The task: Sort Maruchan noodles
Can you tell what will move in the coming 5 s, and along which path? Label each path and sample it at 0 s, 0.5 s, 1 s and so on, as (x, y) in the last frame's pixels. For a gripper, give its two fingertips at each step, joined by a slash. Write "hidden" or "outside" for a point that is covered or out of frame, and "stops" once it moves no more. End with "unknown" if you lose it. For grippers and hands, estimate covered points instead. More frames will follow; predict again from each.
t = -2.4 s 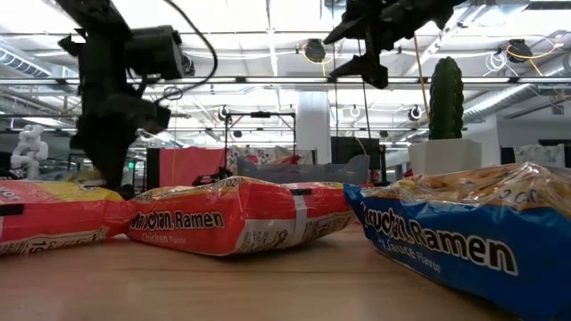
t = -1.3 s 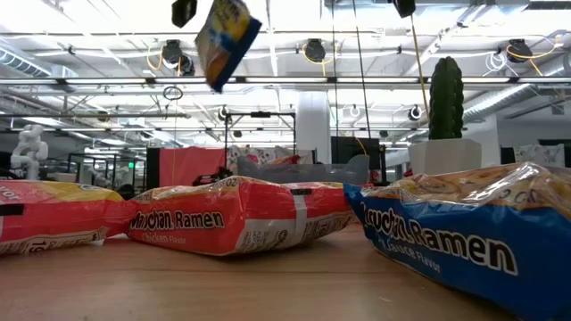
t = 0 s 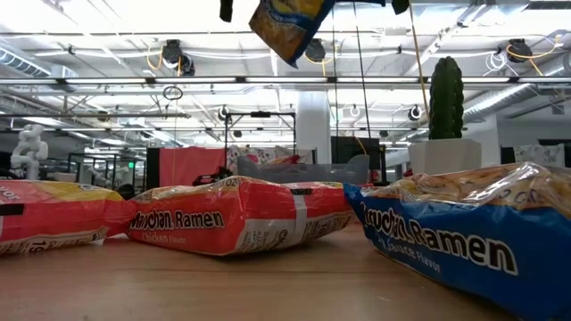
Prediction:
blue soy sauce ramen packet: (290, 20) (289, 25) (289, 29) (288, 32) (287, 33) (298, 41) (314, 66) (325, 94) (322, 105) (320, 115) (317, 125)
robot's left gripper: outside outside outside outside outside (263, 23)/(271, 2) (228, 58)/(239, 41) (222, 66)/(233, 49) (225, 71)/(236, 54) (224, 67)/(235, 49) (224, 65)/(234, 46)
robot's right gripper: outside/(334, 1) outside/(335, 7) (287, 5)/(305, 33) (285, 28)/(298, 45) (286, 29)/(293, 40) (301, 33)/(307, 47) (316, 56)/(322, 70) (327, 86)/(335, 97) (324, 108)/(332, 119) (321, 112)/(329, 123) (319, 116)/(326, 127)

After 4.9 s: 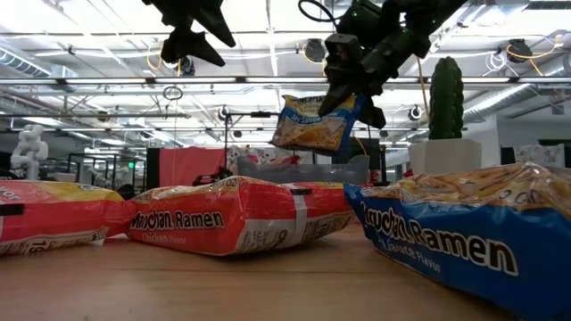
blue soy sauce ramen packet: (318, 124) (316, 127) (321, 130) (316, 144) (308, 162) (302, 171) stops
robot's left gripper: (224, 65)/(234, 46) (225, 65)/(234, 46) (225, 65)/(234, 47) (224, 65)/(233, 46) (223, 65)/(233, 46) (222, 66)/(229, 48) (216, 70)/(221, 54) (215, 74)/(219, 59) (216, 74)/(222, 57) (217, 72)/(222, 54) (224, 66)/(230, 47)
robot's right gripper: (320, 114)/(327, 125) (320, 117)/(327, 128) (326, 121)/(332, 131) (327, 123)/(334, 134) (324, 117)/(335, 131) (353, 48)/(365, 74) (487, 70)/(512, 91) (511, 101)/(536, 116) (536, 154)/(549, 163) (564, 220)/outside outside

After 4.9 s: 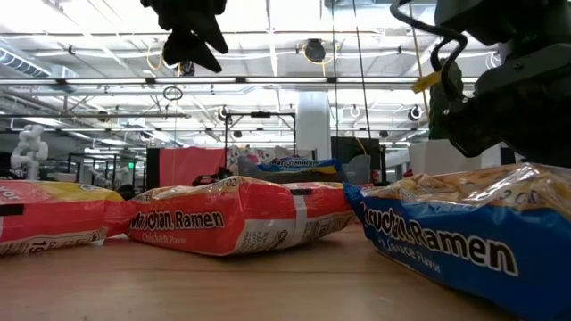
blue soy sauce ramen packet: hidden (517, 111) (384, 40) (368, 18) (346, 41) (331, 51) (324, 56) (322, 58) (319, 60) (314, 72) (304, 112)
robot's left gripper: (221, 70)/(227, 52) (228, 66)/(235, 48) (252, 33)/(257, 7) outside (285, 2)/outside (289, 34)/(307, 13) (301, 51)/(318, 27) (308, 62)/(321, 47) (308, 63)/(315, 56) (301, 75)/(305, 74) (294, 112)/(296, 117)
robot's right gripper: outside (502, 145)/(502, 145) outside outside outside (335, 11)/(335, 11) (325, 15)/(325, 15) (323, 10)/(323, 10) (322, 14)/(322, 16) (346, 13)/(348, 28) (365, 23)/(368, 37)

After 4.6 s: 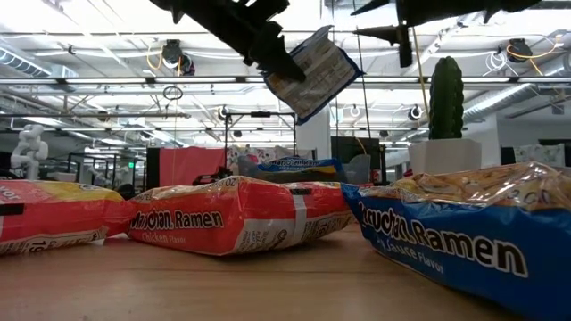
blue soy sauce ramen packet: (313, 75) (302, 121) (295, 143) (300, 148) (305, 154) (309, 159) stops
robot's left gripper: (300, 76)/(303, 76) (292, 118)/(294, 124) (287, 137)/(289, 143) (287, 108)/(292, 106) (260, 70)/(266, 49) (247, 61)/(253, 36) (241, 74)/(252, 51) (246, 92)/(262, 73) (257, 95)/(275, 78) stops
robot's right gripper: (351, 15)/(353, 30) (366, 23)/(369, 37) (367, 24)/(369, 38) (367, 18)/(369, 34) (377, 37)/(382, 54) (394, 53)/(401, 72) (437, 108)/(451, 131) (425, 135)/(436, 159) (407, 165)/(423, 189) (385, 190)/(407, 212) (395, 209)/(400, 213)

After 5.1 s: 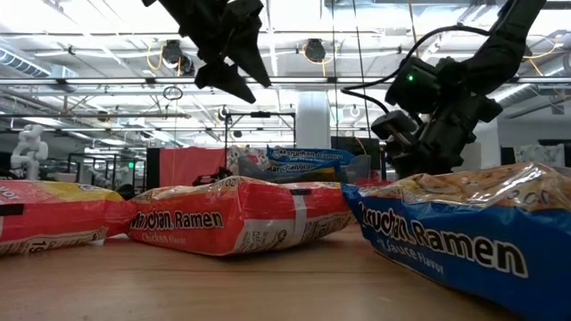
red chicken ramen packet: (369, 197) (363, 142) (356, 87) (353, 40) (359, 12) (344, 0) hidden hidden hidden hidden (62, 0)
robot's left gripper: (255, 100)/(270, 85) (261, 91)/(272, 68) (302, 37)/(310, 9) (300, 43)/(312, 8) (308, 22)/outside outside outside outside outside (273, 44)/(273, 23) (103, 9)/outside
robot's right gripper: (395, 209)/(396, 210) (368, 128)/(368, 128) (355, 34)/(355, 34) outside outside outside outside outside outside outside (339, 14)/(339, 26)

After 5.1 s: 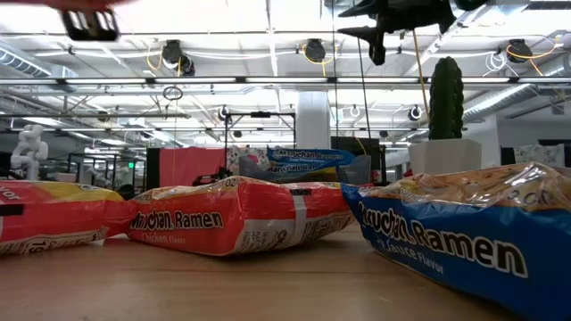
robot's left gripper: outside outside outside outside outside outside (97, 78)/(37, 52) (194, 67)/(188, 39) (204, 58)/(220, 21) (191, 48)/(212, 3) (186, 40)/outside
robot's right gripper: (339, 17)/(339, 29) (334, 28)/(335, 40) (328, 21)/(329, 33) (332, 24)/(333, 36) (332, 18)/(333, 30) outside/(318, 12) outside outside outside (380, 4)/(384, 27) (377, 44)/(389, 68)

